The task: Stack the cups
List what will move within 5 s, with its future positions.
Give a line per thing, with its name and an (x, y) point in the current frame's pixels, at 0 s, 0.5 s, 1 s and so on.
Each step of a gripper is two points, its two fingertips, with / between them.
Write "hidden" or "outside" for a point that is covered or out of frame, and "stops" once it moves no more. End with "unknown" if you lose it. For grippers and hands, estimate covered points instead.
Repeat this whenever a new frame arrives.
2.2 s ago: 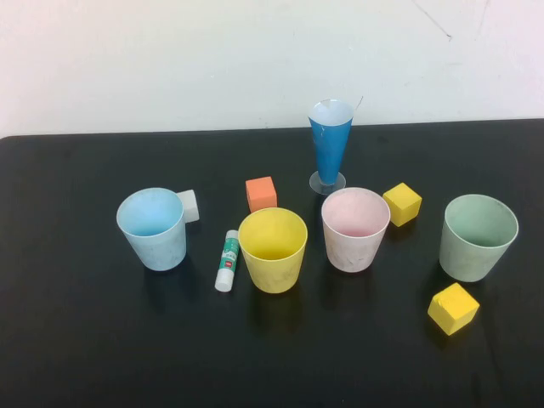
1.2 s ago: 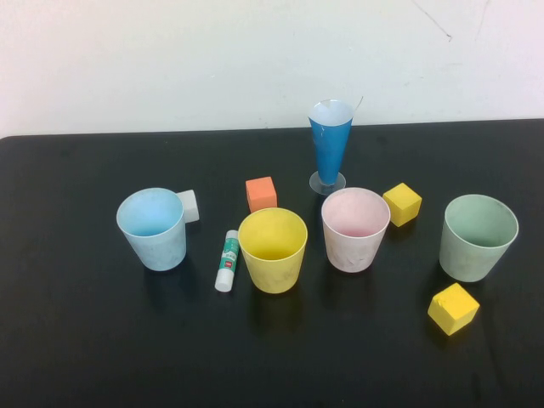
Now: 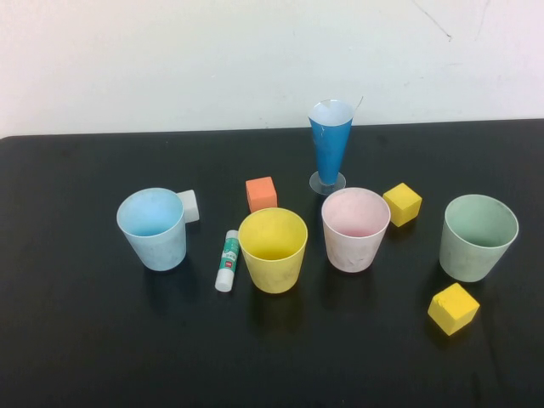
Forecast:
light blue cup: (153, 229) (153, 229) (153, 229) (153, 229) (155, 217) (163, 160) (261, 203) (265, 231) (271, 236) stops
green cup: (477, 237) (477, 237) (477, 237) (477, 237) (477, 237) (477, 237) (477, 237) (477, 237) (477, 237) (460, 212) (438, 180)
robot's left gripper: outside outside outside (63, 168)/(86, 169) (109, 222)/(140, 225) (157, 168)/(158, 168) (253, 200)/(254, 201) (244, 182)/(266, 194) (131, 47)/(131, 47) (47, 54)/(47, 54) (6, 235)/(6, 235)
robot's right gripper: outside outside outside outside outside outside outside outside outside (503, 212)/(520, 194) (485, 240)/(489, 237)

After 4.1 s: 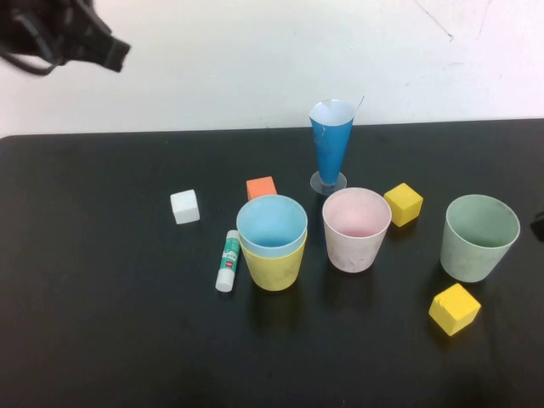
green cup: (477, 237) (455, 206) (434, 174) (413, 149) (394, 148) (376, 147) (347, 155) (302, 175) (280, 193) (273, 209) (269, 215)
pink cup: (354, 229) (354, 229) (354, 229) (355, 224) (355, 199) (355, 173) (338, 166) (296, 186) (276, 204) (272, 219) (270, 225)
robot's left gripper: (107, 38)/(107, 38) (26, 84)/(27, 84) (11, 263)/(11, 263) (19, 284)/(19, 284) (18, 283)/(18, 283) (18, 283)/(18, 283) (18, 285)/(19, 285) (18, 284)/(19, 284) (20, 287)/(20, 287) (20, 288)/(20, 288) (8, 284)/(8, 284)
robot's right gripper: (536, 231)/(539, 228) (498, 214)/(515, 197) (481, 231)/(482, 229) (382, 147)/(382, 144) (367, 190)/(369, 183) (356, 222)/(360, 211) (326, 96)/(327, 90) (268, 171)/(269, 165) (268, 188)/(272, 175) (291, 108)/(296, 88) outside

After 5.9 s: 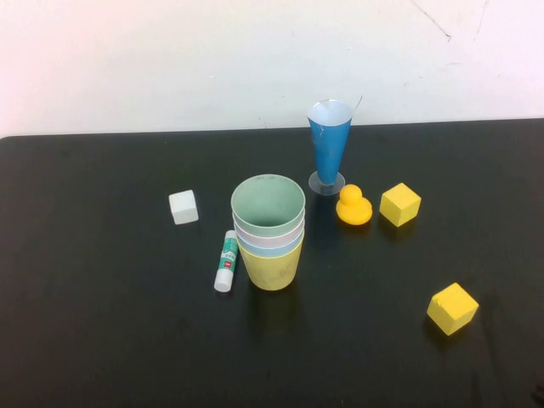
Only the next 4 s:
robot's left gripper: outside (7, 343)/(8, 343) (26, 386)/(26, 386) outside stops
robot's right gripper: (542, 398)/(542, 398) outside outside outside outside outside outside outside outside

